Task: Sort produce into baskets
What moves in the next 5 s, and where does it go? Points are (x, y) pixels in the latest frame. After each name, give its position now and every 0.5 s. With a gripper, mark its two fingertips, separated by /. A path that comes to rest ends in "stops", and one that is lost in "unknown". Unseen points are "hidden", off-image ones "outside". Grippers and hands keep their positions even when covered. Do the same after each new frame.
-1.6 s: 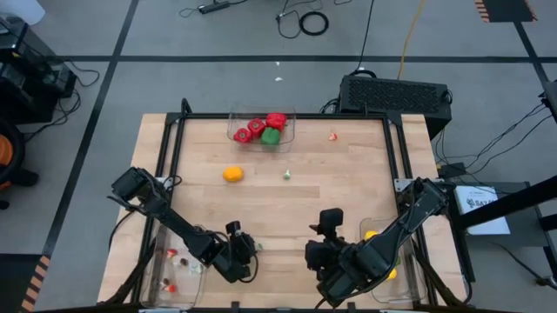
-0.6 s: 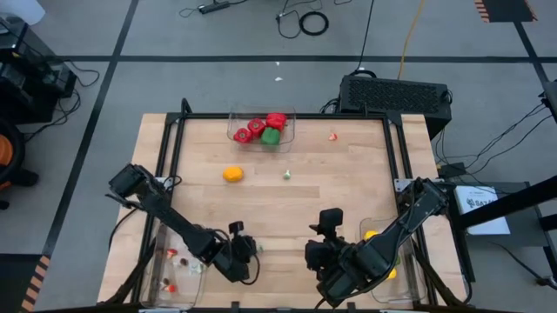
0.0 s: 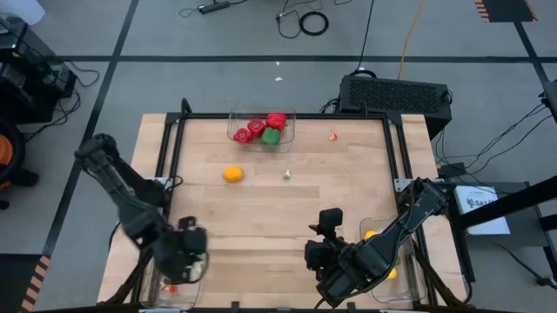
small green toy mushroom: (200, 257) (198, 263) (195, 269) (195, 269) hidden hidden hidden hidden hidden hidden hidden
robot's left gripper: (205, 255)/(204, 260) (178, 266)/(177, 272) (178, 265)/(178, 277) (190, 263)/(190, 277) (225, 223)/(229, 237) (234, 206)/(237, 218) stops
robot's right gripper: (309, 239)/(310, 225) (301, 231)/(302, 217) (300, 216)/(302, 204) (323, 179)/(325, 167) (328, 146)/(330, 134) (331, 146)/(331, 133) (334, 147)/(335, 135) (322, 134)/(332, 125) (320, 138)/(333, 131) (325, 137)/(338, 131) (326, 138)/(339, 133)

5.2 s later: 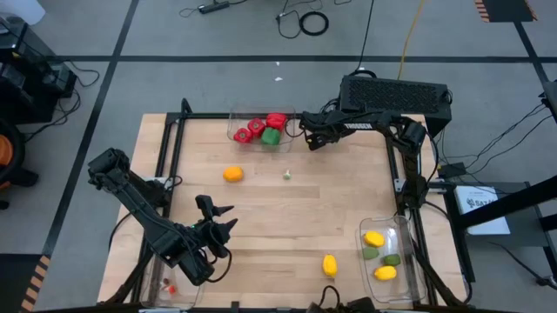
robot's left gripper: (234, 206)/(237, 219) (234, 206)/(237, 219) (234, 206)/(237, 219) (234, 206)/(237, 219) (234, 206)/(237, 219) (237, 207)/(241, 219) (221, 212)/(228, 224) (218, 230)/(222, 241) (229, 229)/(236, 245) (235, 220)/(245, 236) (241, 216)/(252, 230)
robot's right gripper: (326, 138)/(338, 133) (329, 137)/(337, 134) (330, 138)/(336, 135) (328, 148)/(334, 144) (314, 170)/(320, 165) (276, 214)/(279, 205) (251, 232)/(251, 222) (243, 237)/(242, 227) (242, 236)/(242, 226) (244, 231)/(243, 221) (245, 231)/(244, 221)

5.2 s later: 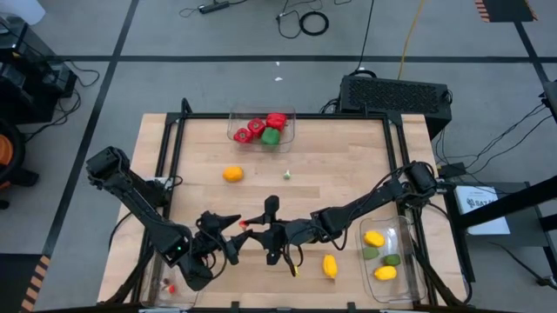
small red toy mushroom: (243, 224) (244, 224) (244, 224) (244, 224) (251, 220) (275, 204) (277, 203) hidden hidden hidden hidden
robot's left gripper: (241, 216)/(253, 230) (243, 216)/(253, 229) (244, 217)/(252, 227) (244, 217)/(251, 227) (244, 217)/(251, 227) (245, 216)/(253, 226) (266, 199)/(273, 210) (273, 196)/(273, 208) (276, 197)/(275, 209) stops
robot's right gripper: (245, 232)/(244, 222) (245, 232)/(245, 222) (245, 232)/(245, 222) (245, 232)/(245, 222) (245, 231)/(245, 218) (269, 228)/(268, 211) (305, 215)/(307, 197) (314, 216)/(315, 200) stops

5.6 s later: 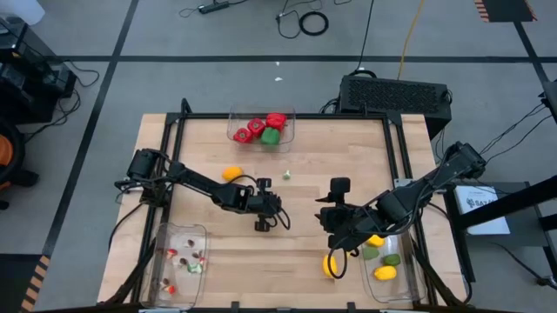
robot's left gripper: (276, 201)/(276, 207) (276, 200)/(275, 206) (276, 200)/(275, 206) (276, 202)/(276, 206) (243, 228)/(242, 232) (187, 253)/(187, 257) (185, 259)/(186, 264) (186, 253)/(188, 268) (208, 222)/(212, 238) (217, 204)/(223, 219) (218, 204)/(224, 219)
robot's right gripper: (315, 214)/(315, 201) (315, 214)/(315, 201) (315, 214)/(315, 201) (315, 214)/(315, 201) (315, 214)/(316, 201) (305, 215)/(306, 202) (292, 204)/(293, 192) (284, 190)/(285, 179) (287, 179)/(290, 167) (284, 180)/(287, 169) (286, 183)/(288, 172)

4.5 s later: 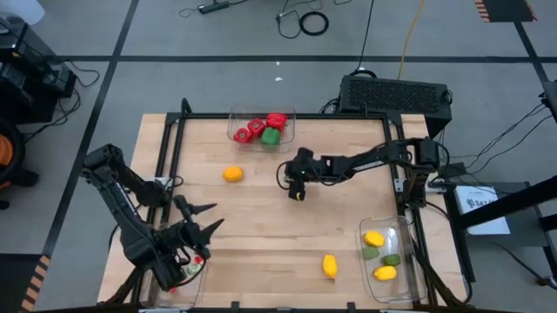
small green toy mushroom: hidden hidden hidden hidden (275, 195) (272, 215) (272, 217) (272, 216) (272, 216) (271, 217) (263, 225)
robot's left gripper: (217, 204)/(223, 219) (218, 204)/(224, 219) (218, 204)/(224, 219) (218, 204)/(224, 218) (223, 201)/(229, 215) (241, 212)/(246, 225) (263, 207)/(267, 220) (266, 207)/(270, 218) (269, 210)/(271, 217) (269, 212)/(270, 216) (266, 222)/(267, 226)
robot's right gripper: (284, 180)/(287, 169) (286, 183)/(288, 172) (286, 181)/(288, 172) (287, 180)/(288, 174) (274, 197)/(273, 191) (274, 219)/(270, 213) (274, 221)/(270, 214) (274, 220)/(269, 214) (273, 220)/(269, 214) (273, 220)/(269, 213) (275, 222)/(265, 204)

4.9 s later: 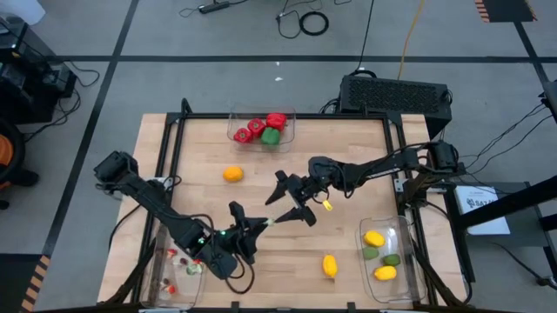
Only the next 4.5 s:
small green toy mushroom: (269, 222) (238, 237) hidden hidden hidden (190, 272) stops
robot's left gripper: (269, 218)/(269, 222) (242, 232)/(242, 237) (182, 257)/(182, 262) (174, 260)/(175, 272) (189, 240)/(191, 253) (198, 236)/(200, 249) stops
robot's right gripper: (275, 223)/(266, 207) (278, 220)/(268, 201) (276, 216)/(269, 197) (267, 205)/(266, 184) (236, 192)/(235, 173) (231, 184)/(230, 166) (239, 187)/(236, 169) (230, 188)/(229, 172) (229, 191)/(227, 176) (232, 191)/(230, 179)

